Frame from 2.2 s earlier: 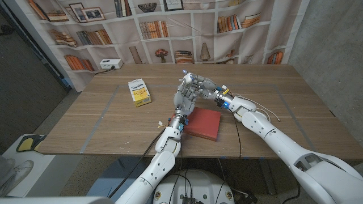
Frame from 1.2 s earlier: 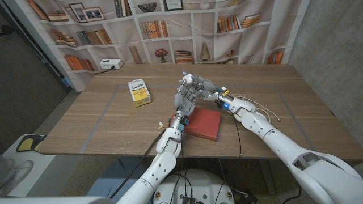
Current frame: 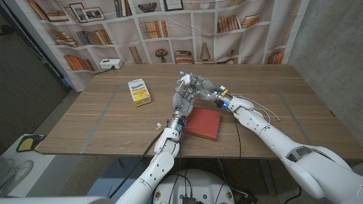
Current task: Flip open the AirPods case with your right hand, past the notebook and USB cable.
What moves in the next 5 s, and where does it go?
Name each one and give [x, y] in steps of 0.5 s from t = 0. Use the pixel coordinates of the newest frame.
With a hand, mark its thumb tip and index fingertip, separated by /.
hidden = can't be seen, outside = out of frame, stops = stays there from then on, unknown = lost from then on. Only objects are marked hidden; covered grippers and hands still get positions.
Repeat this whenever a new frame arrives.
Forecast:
white AirPods case: [186, 80] [184, 80] [185, 79] [182, 79] [178, 78] [174, 77] [172, 76] [172, 76] [173, 76] stops
left robot hand: [183, 82]/[188, 82] [182, 82]/[187, 82] [182, 81]/[187, 81] [179, 80]/[184, 80] [176, 79]/[180, 80] [173, 78]/[176, 79] [171, 77]/[174, 78] [172, 77]/[174, 77] [172, 77]/[175, 77] stops
right robot hand: [191, 75]/[180, 72] [192, 73]/[183, 70] [196, 70]/[187, 68] [199, 70]/[193, 67] [201, 69]/[196, 66] [202, 67]/[199, 65] [202, 68]/[200, 63] [199, 68]/[201, 61] [198, 67]/[201, 59] [196, 65]/[200, 57] [193, 64]/[199, 55]

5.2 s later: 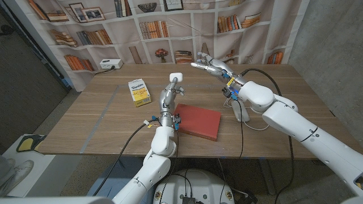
right robot hand: [192, 64]/[198, 54] [187, 63]/[194, 50] [184, 64]/[189, 48] [182, 65]/[186, 48] [181, 66]/[185, 48] [179, 66]/[183, 48] [178, 67]/[181, 48] [177, 68]/[179, 49] [175, 69]/[177, 50] [175, 70]/[175, 51] [175, 72]/[174, 52]

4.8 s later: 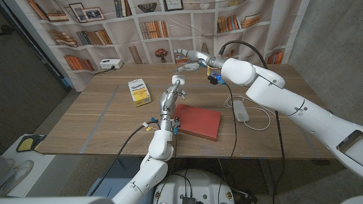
right robot hand: [175, 71]/[174, 52] [175, 73]/[173, 53] [175, 74]/[173, 54] [176, 75]/[174, 54] [178, 76]/[175, 55] [178, 76]/[175, 55] [181, 73]/[175, 55] [182, 72]/[174, 56] [182, 72]/[174, 56] [183, 72]/[174, 57] [180, 69]/[173, 58]

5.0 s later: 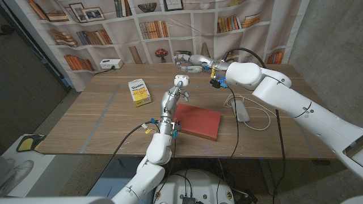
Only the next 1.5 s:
white AirPods case: [181, 80] [179, 80] [176, 80] [171, 79]
left robot hand: [180, 83]/[182, 82] [178, 83]/[180, 82] [175, 82]/[176, 82] [169, 82]/[171, 81]

